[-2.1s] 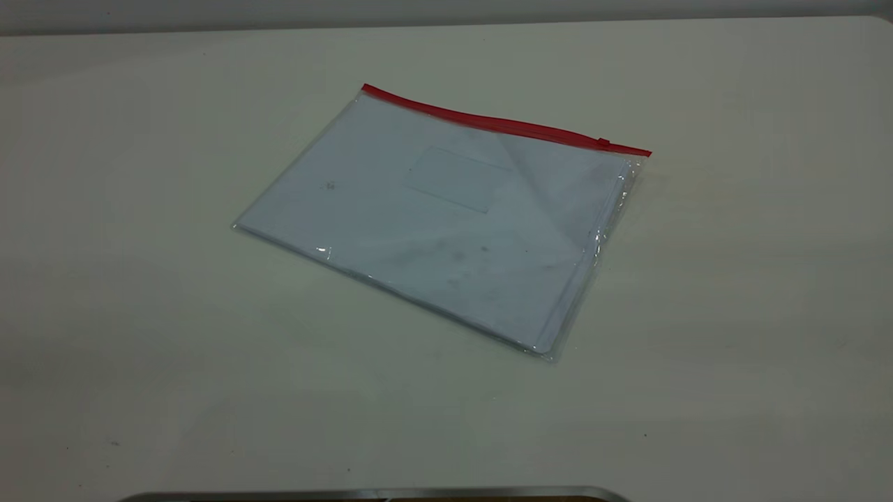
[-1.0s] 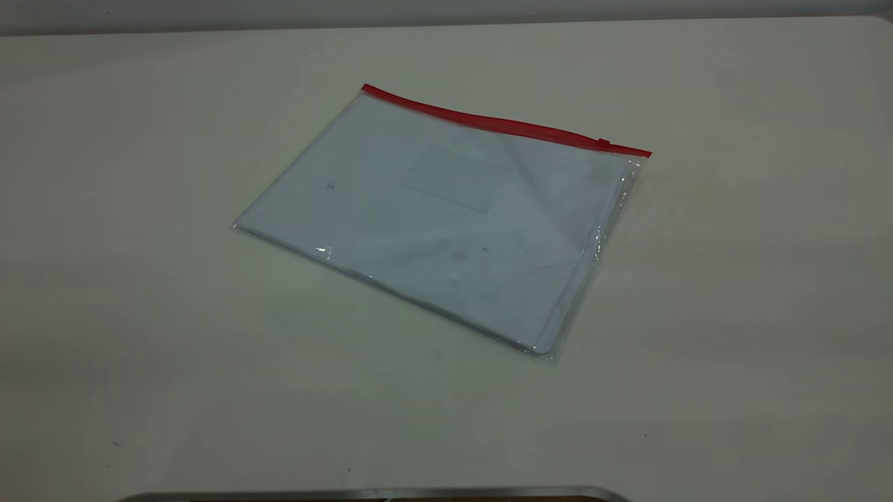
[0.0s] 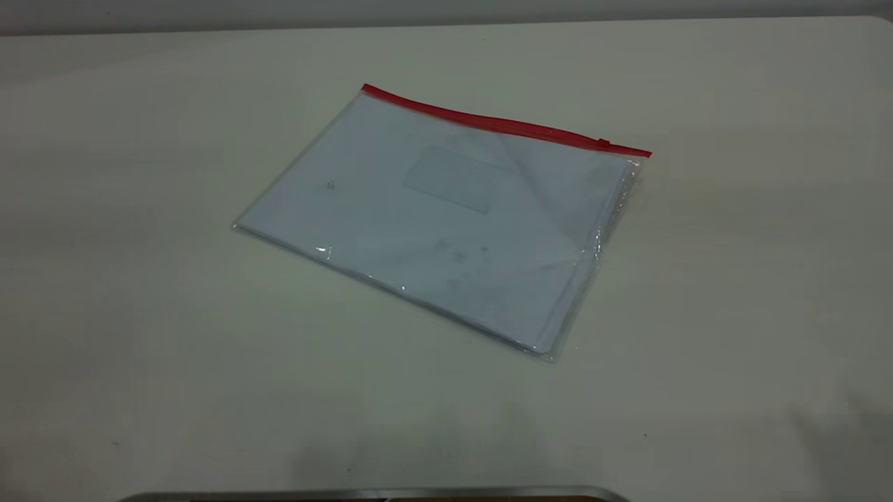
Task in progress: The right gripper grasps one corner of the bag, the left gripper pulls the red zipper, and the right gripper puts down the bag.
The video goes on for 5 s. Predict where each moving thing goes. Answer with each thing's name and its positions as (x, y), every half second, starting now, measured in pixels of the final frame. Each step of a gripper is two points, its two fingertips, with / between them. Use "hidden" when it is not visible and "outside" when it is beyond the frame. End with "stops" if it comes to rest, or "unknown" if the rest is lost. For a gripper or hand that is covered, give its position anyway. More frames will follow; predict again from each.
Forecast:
clear document bag with red zipper: (451, 212) (451, 212) (451, 212) (451, 212) (448, 211) (445, 205) (441, 209) (385, 281) (382, 234) stops
robot's left gripper: outside outside outside outside outside outside outside outside (349, 15)/(383, 17) (462, 59)/(485, 65) (508, 64)/(532, 71)
robot's right gripper: outside (856, 77)/outside (683, 148)/(719, 159) (629, 150)/(655, 165) (609, 157)/(633, 175) (566, 146)/(583, 157) (558, 107)/(560, 109) (535, 171)/(536, 173) (494, 121)/(495, 122) stops

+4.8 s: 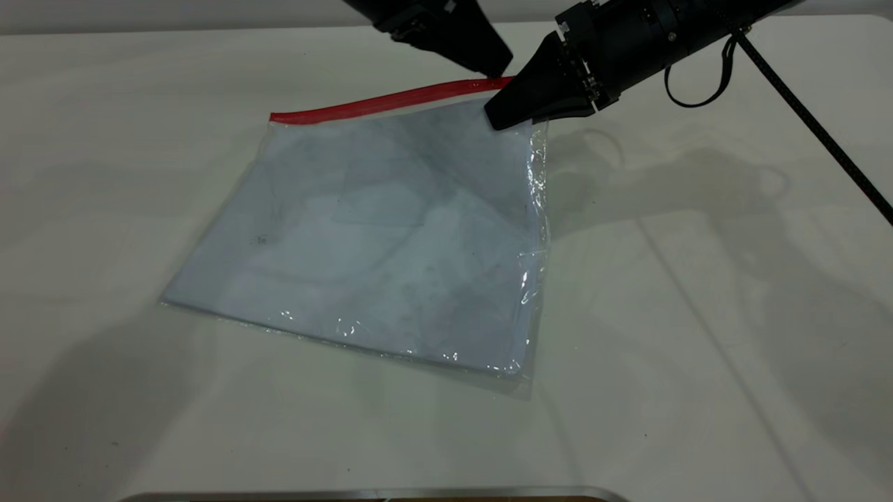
clear document bag with red zipper: (385, 231) (387, 232) (388, 233) (388, 233) (396, 226) (414, 212) (428, 193) (440, 177) (455, 166) stops
robot's left gripper: (501, 65)/(524, 72) (507, 73)/(531, 80) (513, 80)/(534, 86) (522, 84)/(529, 86) (524, 80)/(528, 82) (517, 67)/(521, 69) (476, 60)/(481, 63) (418, 55)/(423, 58) (365, 52)/(370, 55) (304, 71)/(310, 74) (286, 71)/(292, 74)
robot's right gripper: (495, 115)/(497, 116) (495, 115)/(497, 116) (498, 116)/(499, 117) (498, 116)/(499, 117) (509, 108)/(510, 109) (530, 83)/(531, 84) (544, 71)/(545, 72) (557, 56)/(558, 57) (572, 41)/(572, 42) stops

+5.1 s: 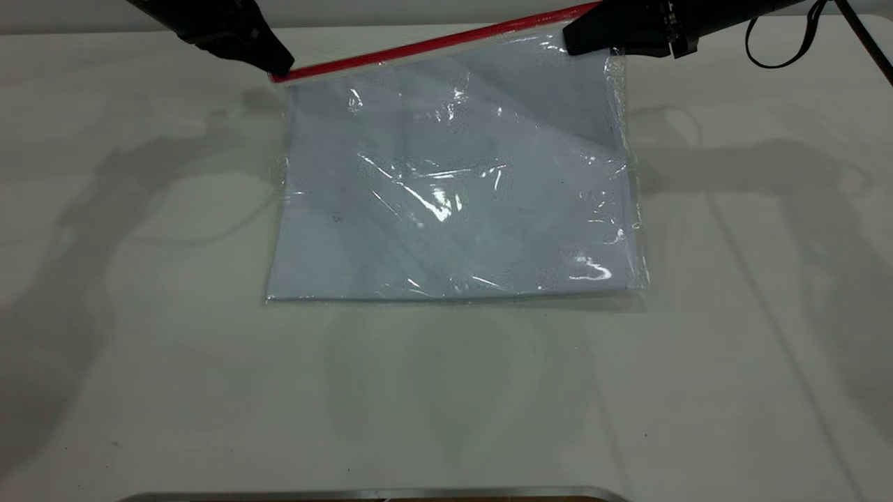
clear document bag with red zipper: (460, 169) (474, 217) stops
robot's left gripper: (289, 66)/(297, 69) outside outside outside outside outside outside outside outside outside outside
robot's right gripper: (573, 41)/(574, 43) (617, 112)/(639, 117) (751, 185)/(790, 183) outside/(794, 3) outside outside outside outside outside outside outside

